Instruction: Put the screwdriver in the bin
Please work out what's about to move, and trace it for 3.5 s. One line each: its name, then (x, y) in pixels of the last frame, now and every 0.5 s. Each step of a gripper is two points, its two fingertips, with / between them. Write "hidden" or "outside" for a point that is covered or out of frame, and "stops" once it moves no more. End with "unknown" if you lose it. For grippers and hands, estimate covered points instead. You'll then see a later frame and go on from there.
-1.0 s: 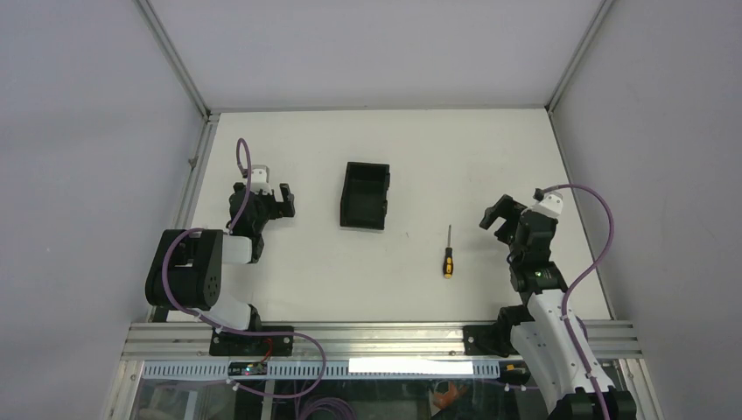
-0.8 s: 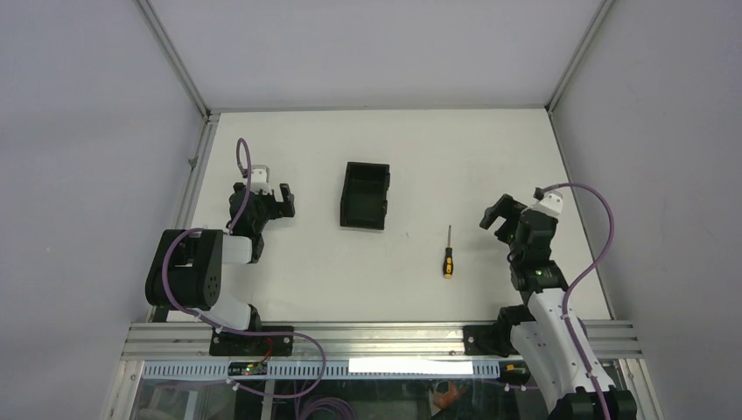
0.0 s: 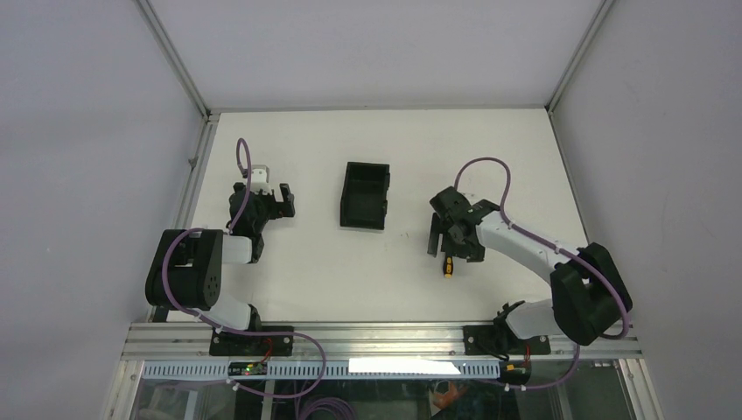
screwdriver with yellow and black handle: (449, 252) (449, 247) (443, 182) (387, 178) (369, 190) (367, 198) stops
right gripper: (431, 254)/(457, 256) (443, 263)/(453, 264) (437, 200)/(448, 200) (386, 196)/(395, 194) (370, 205)/(380, 201) (359, 205)/(378, 200) (402, 179)/(427, 177) (467, 169)/(491, 172)

